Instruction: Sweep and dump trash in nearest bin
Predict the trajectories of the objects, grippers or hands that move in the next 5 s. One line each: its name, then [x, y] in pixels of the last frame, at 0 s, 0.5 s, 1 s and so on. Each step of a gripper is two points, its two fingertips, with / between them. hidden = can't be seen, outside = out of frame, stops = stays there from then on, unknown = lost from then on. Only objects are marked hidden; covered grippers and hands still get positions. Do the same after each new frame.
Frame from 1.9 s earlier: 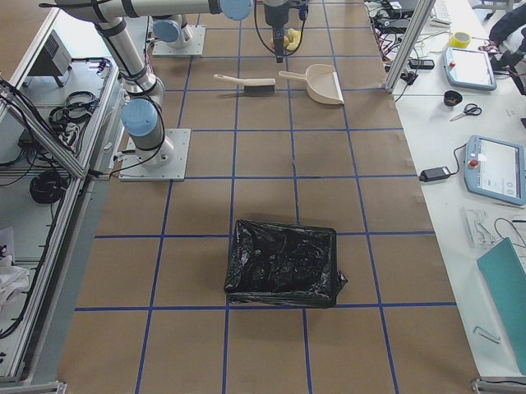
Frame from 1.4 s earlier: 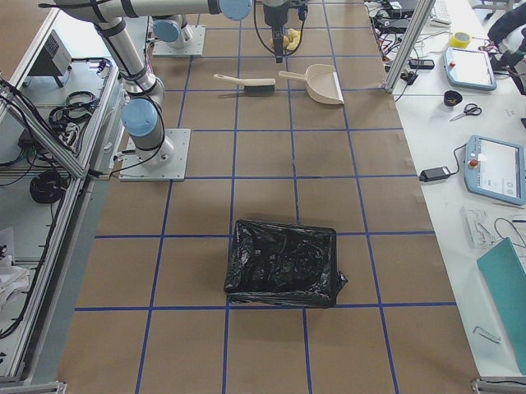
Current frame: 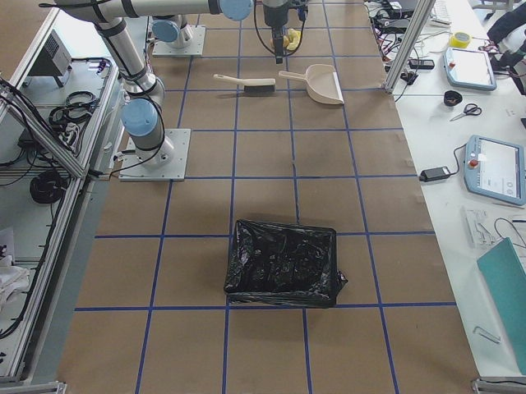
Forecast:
beige dustpan: [321, 83] [321, 83] [321, 83] [321, 83] [321, 83] [321, 83] [321, 83] [322, 85] [325, 88] [331, 65] [337, 41]
robot's left gripper: outside/[290, 2] outside/[290, 6] [291, 12]/[290, 22] [294, 38]/[292, 48] [294, 57]/[291, 68] [290, 69]/[287, 79] [288, 73]/[285, 82] [287, 76]/[286, 81] [293, 69]/[292, 74] [310, 50]/[308, 54] [318, 24]/[315, 28]
robot's right gripper: [278, 48]/[279, 63] [257, 45]/[257, 60] [229, 52]/[228, 66] [220, 73]/[219, 86] [221, 75]/[220, 87] [222, 75]/[221, 85] [222, 78]/[221, 84] [221, 79]/[221, 82] [220, 77]/[219, 81] [219, 74]/[217, 77] [223, 68]/[219, 71]

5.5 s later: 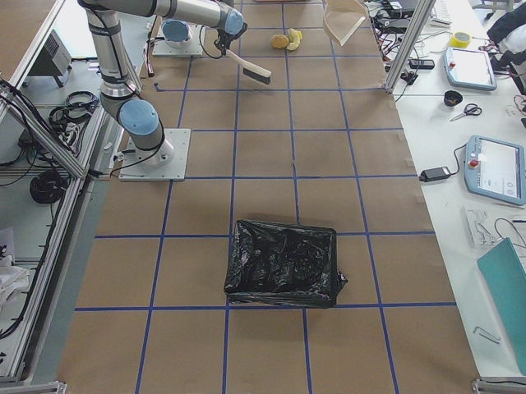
beige hand brush: [251, 70] [253, 57] [255, 50] [257, 47] [259, 43] [262, 43] [265, 43] stops
beige dustpan: [344, 18] [321, 9] [306, 8] [295, 13] [286, 17] [289, 19] stops
robot's left gripper: outside outside outside outside outside outside stops
robot's right gripper: [226, 53]/[223, 56] [230, 38]/[227, 40] [234, 32]/[231, 34] [237, 27]/[234, 30] [238, 25]/[235, 28] [241, 22]/[238, 25] [243, 27]/[240, 30] stops

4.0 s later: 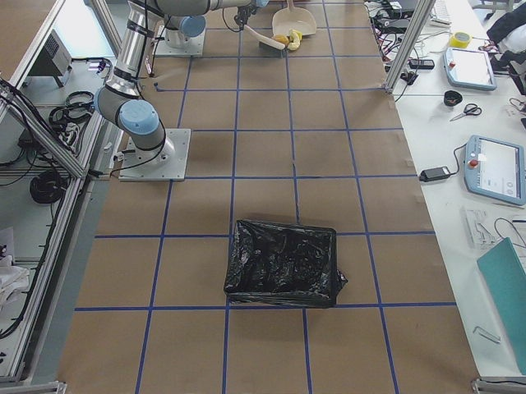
beige hand brush: [267, 41] [267, 41] [267, 40] [268, 39] [269, 35] [270, 28] [270, 25] [274, 29] [281, 36] [286, 40] [287, 37]
orange-brown bread roll: [279, 41] [280, 41] [280, 41] [281, 40] [282, 37] [284, 24] stops
robot's right gripper: [244, 28]/[241, 31] [244, 27]/[241, 30] [244, 26]/[241, 29] [244, 26]/[241, 29] [243, 23]/[241, 26] [243, 22]/[243, 26] [242, 22]/[243, 26] [243, 17]/[242, 21] [255, 19]/[253, 22] [266, 25]/[263, 28] [263, 24]/[260, 27]

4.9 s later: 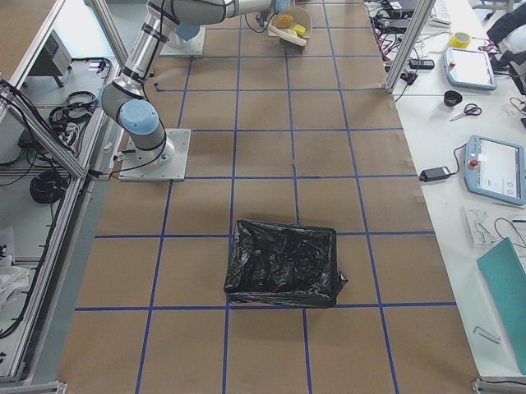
beige hand brush: [288, 38] [285, 31] [283, 25] [280, 19] [281, 27] [275, 46] [269, 67] [264, 77] [260, 79] [257, 80] [256, 81]
beige dustpan: [289, 20] [289, 20] [289, 20] [289, 21] [291, 23] [294, 21] [298, 18] [302, 10] hidden hidden hidden
orange-brown bread roll: [284, 21] [285, 21] [286, 20] [287, 19] [293, 21] [296, 18] [299, 15] [301, 6] hidden hidden hidden
yellow sponge piece: [299, 30] [301, 29] [302, 28] [303, 27] [306, 29] [308, 25] [311, 20] [315, 10] hidden hidden hidden
pale yellow curved food piece: [290, 34] [287, 32] [283, 29] [279, 26] [282, 27] [285, 25] [288, 22] [291, 14] hidden hidden hidden
robot's left gripper: outside outside outside outside [296, 3]/[290, 2] outside outside outside outside outside outside
robot's right gripper: [263, 24]/[261, 28] [256, 23]/[255, 27] [253, 22]/[254, 26] [252, 14]/[252, 18] [253, 18]/[253, 22] [248, 37]/[247, 40] [239, 58]/[238, 61] [233, 70]/[232, 73] [229, 74]/[228, 77] stops

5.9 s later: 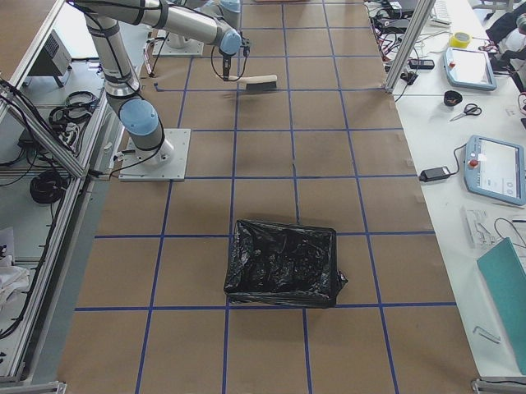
beige dustpan: hidden hidden hidden hidden hidden hidden hidden [331, 25] [327, 46] [324, 67] [321, 77]
robot's left gripper: outside outside outside outside outside outside outside [300, 4]/[297, 8] [296, 34]/[294, 38] [294, 51]/[293, 56] [292, 58]/[291, 63]
robot's right gripper: [226, 74]/[225, 81] [230, 68]/[229, 77] [244, 33]/[243, 44] [255, 25]/[255, 38] [268, 40]/[270, 54] [271, 41]/[274, 57] [276, 43]/[277, 59] [279, 43]/[279, 59] [284, 37]/[284, 53] stops

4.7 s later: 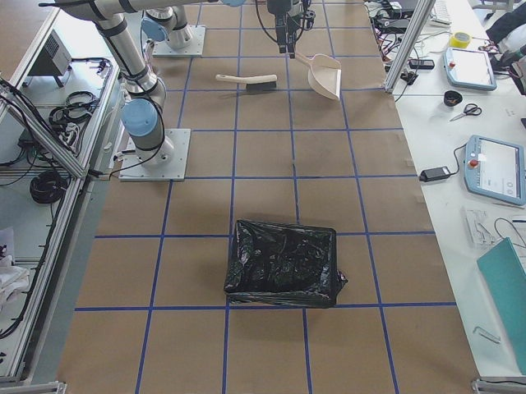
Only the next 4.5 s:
beige dustpan: [323, 74] [320, 79] [318, 82] [317, 83] stops
robot's left gripper: [293, 54]/[293, 59] [290, 60]/[290, 65] [289, 64]/[288, 68] [286, 66]/[285, 71] [283, 68]/[283, 73] [285, 59]/[285, 70] [296, 26]/[298, 37] outside/[298, 4] outside outside

